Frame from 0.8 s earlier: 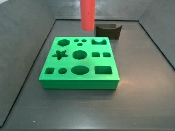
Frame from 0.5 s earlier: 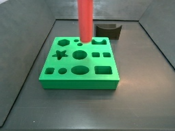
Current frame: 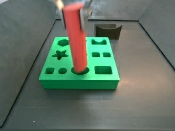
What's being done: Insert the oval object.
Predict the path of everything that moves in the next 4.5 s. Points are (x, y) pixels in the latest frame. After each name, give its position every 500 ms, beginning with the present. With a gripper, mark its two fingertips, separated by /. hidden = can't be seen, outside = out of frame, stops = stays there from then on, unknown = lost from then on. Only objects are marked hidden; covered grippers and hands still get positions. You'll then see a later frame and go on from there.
red oval peg: (77, 37) (73, 39) (68, 40) (74, 44) (79, 48) (78, 47) (77, 46) (78, 48) (79, 53) (80, 57)
gripper: (83, 29)/(68, 28) (76, 42)/(65, 37) (70, 35)/(62, 29) (75, 37)/(70, 29) (79, 43)/(76, 34) (77, 45)/(77, 36) (71, 43)/(73, 34) (79, 47)/(81, 39) (79, 55)/(81, 46) (79, 60)/(80, 51)

